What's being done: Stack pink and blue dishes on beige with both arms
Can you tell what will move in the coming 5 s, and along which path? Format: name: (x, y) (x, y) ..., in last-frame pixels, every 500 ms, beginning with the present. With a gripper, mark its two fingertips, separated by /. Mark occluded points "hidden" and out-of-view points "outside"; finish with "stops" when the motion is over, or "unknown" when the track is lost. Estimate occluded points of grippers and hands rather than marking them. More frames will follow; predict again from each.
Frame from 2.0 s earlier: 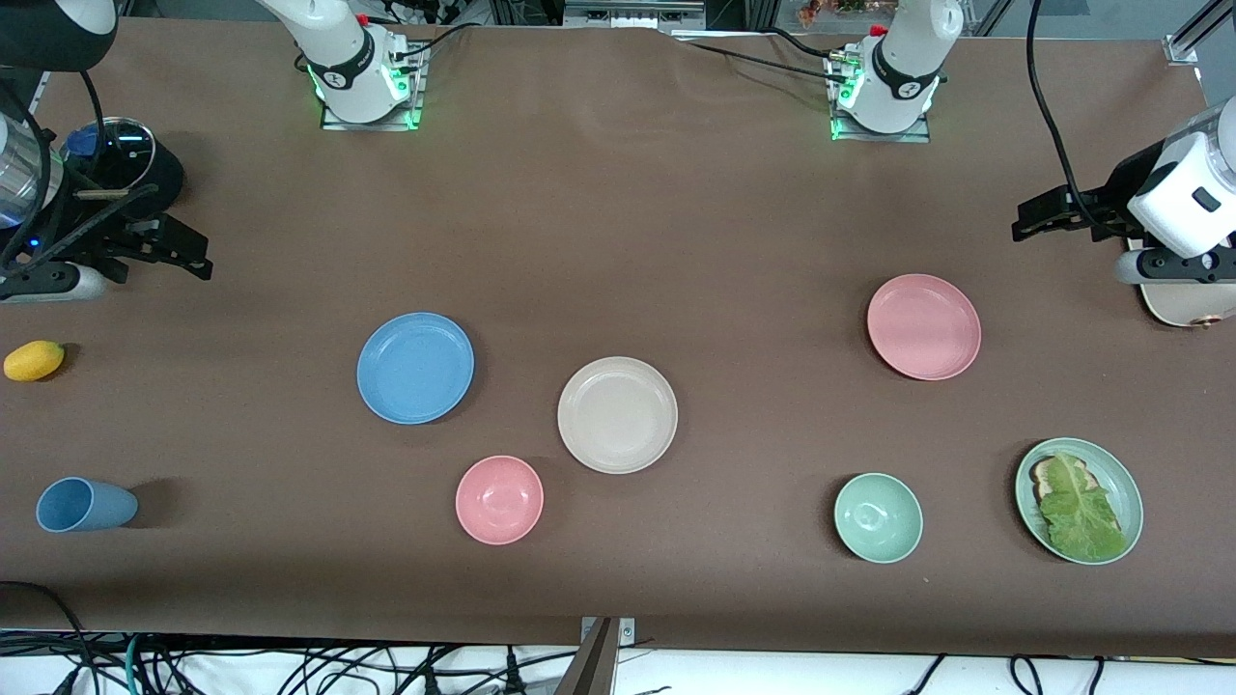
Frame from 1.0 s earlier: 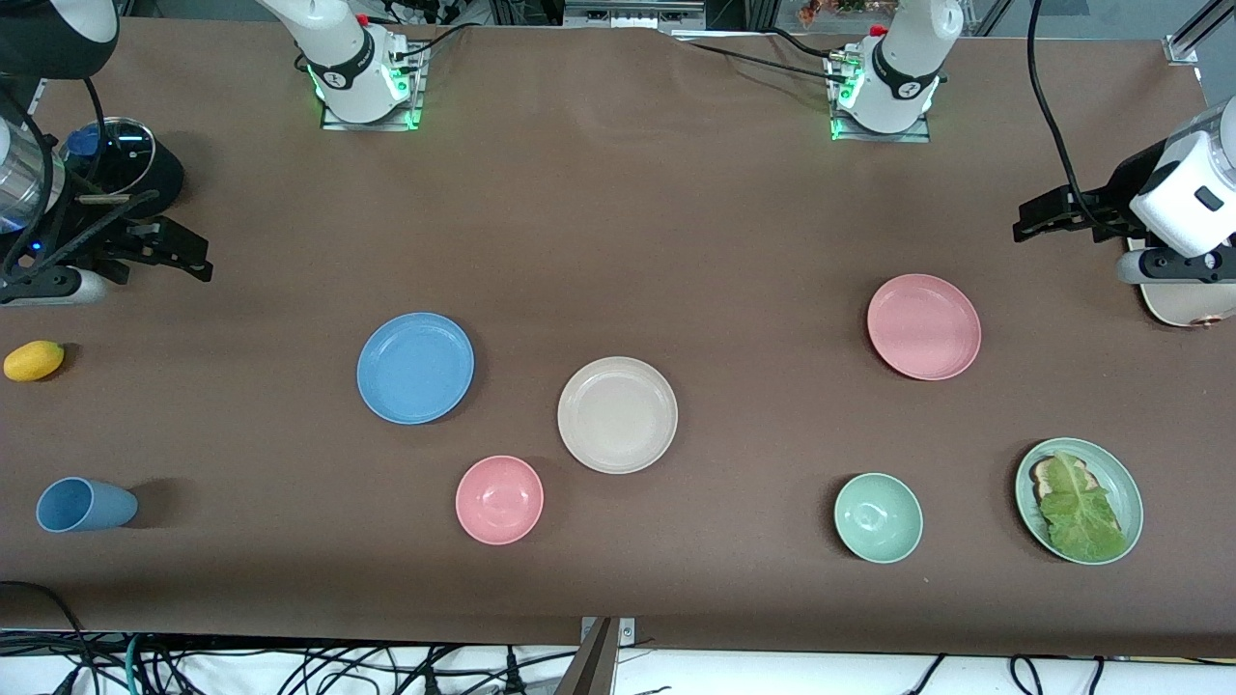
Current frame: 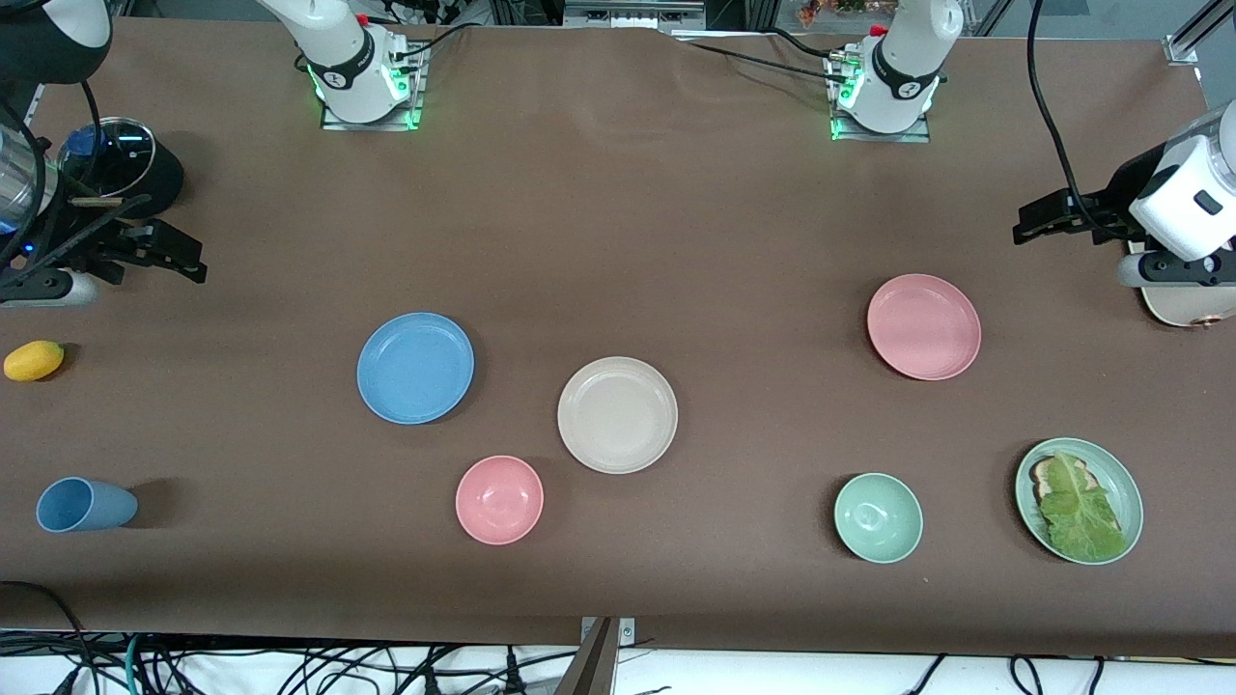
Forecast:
pink plate: (923, 326) (923, 326) (923, 326) (923, 326) (923, 326) (923, 326) (923, 326) (923, 326) (919, 325) (877, 341) (815, 365)
robot's left gripper: (1017, 235)/(1090, 236) (1011, 257)/(1082, 256) (971, 303)/(1034, 302) (958, 330)/(1016, 327) (980, 347)/(1021, 356) (966, 328)/(1002, 343) (971, 322)/(1001, 338) (957, 330)/(984, 344) (957, 337)/(965, 341) (959, 342)/(961, 343) (875, 373)/(877, 374)

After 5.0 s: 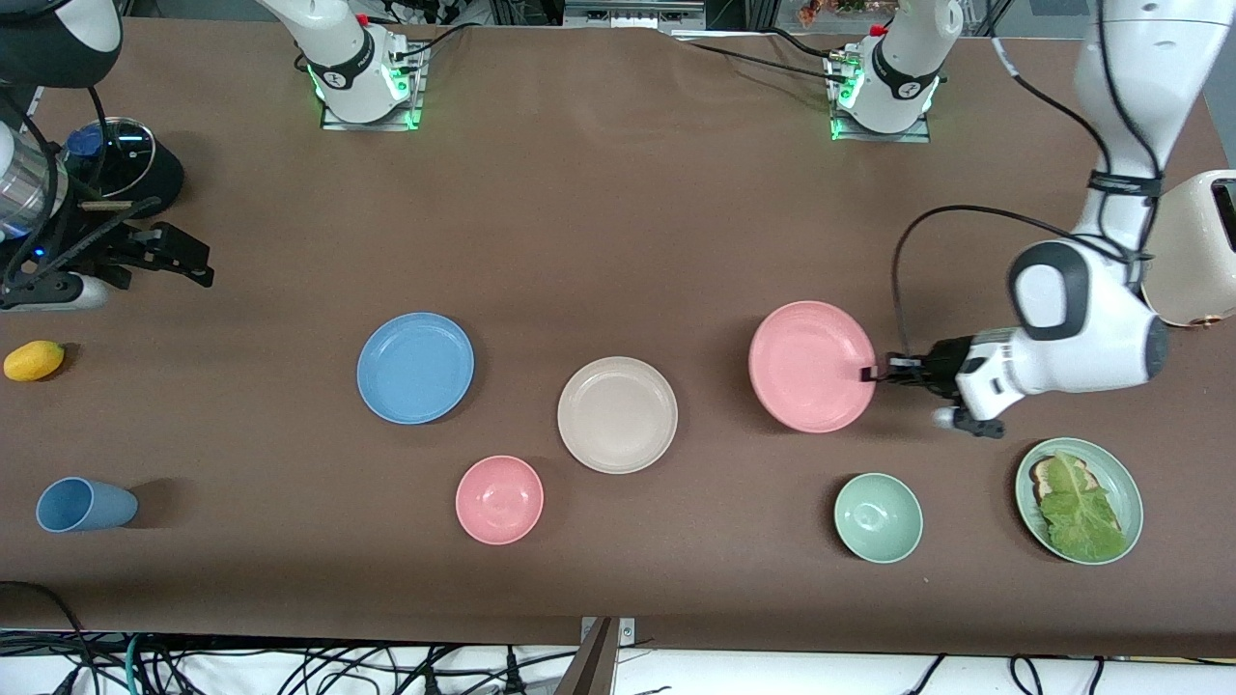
pink plate: (811, 367) (699, 382) (637, 391) (623, 402) (614, 412) stops
blue plate: (415, 367) (415, 367) (415, 367) (415, 367) (415, 367) (415, 367) (416, 368) (429, 375) (549, 381) (605, 389) (606, 406)
robot's left gripper: (865, 375)/(867, 375) (737, 381)/(740, 381) (688, 386)/(691, 386) (670, 393)/(672, 393) (661, 405)/(676, 403) (720, 395)/(755, 389) (875, 379)/(920, 383) (971, 346)/(1021, 354) (1024, 297)/(1094, 309) (1072, 234)/(1154, 246) (1051, 218)/(1129, 230)
robot's right gripper: (131, 281)/(206, 279) (193, 331)/(261, 328) (252, 359)/(314, 354) (309, 360)/(363, 354) (333, 367)/(378, 362) (356, 376)/(373, 374) (351, 374)/(355, 374) (358, 379)/(361, 379) (497, 374)/(500, 374) (542, 380)/(546, 381) (547, 395)/(549, 396)

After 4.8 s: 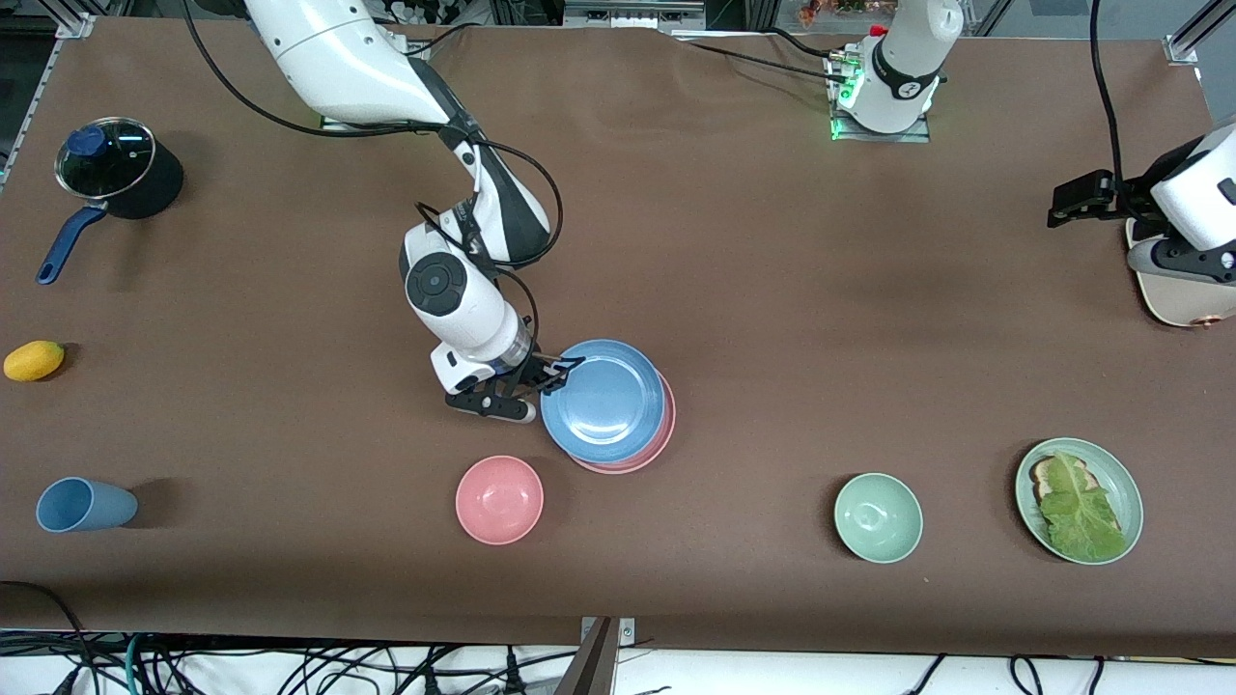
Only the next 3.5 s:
robot's right gripper: (544, 390)/(547, 390) (552, 401)/(555, 402) (542, 400)/(567, 405) (479, 399)/(531, 407) (330, 380)/(392, 387) (233, 282)/(305, 285) (176, 213)/(250, 213) (181, 218)/(255, 219)

